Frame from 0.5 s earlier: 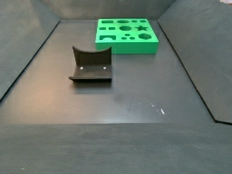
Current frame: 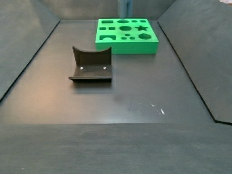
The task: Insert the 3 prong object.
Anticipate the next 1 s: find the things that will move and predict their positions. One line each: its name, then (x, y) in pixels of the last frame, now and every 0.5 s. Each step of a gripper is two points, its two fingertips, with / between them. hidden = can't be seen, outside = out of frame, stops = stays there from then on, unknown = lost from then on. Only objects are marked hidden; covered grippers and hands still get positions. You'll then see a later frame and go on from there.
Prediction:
blue three-prong object: (125, 1) (123, 15) (129, 17)
robot gripper: outside (112, 0)/(133, 0) (120, 3)/(141, 3)

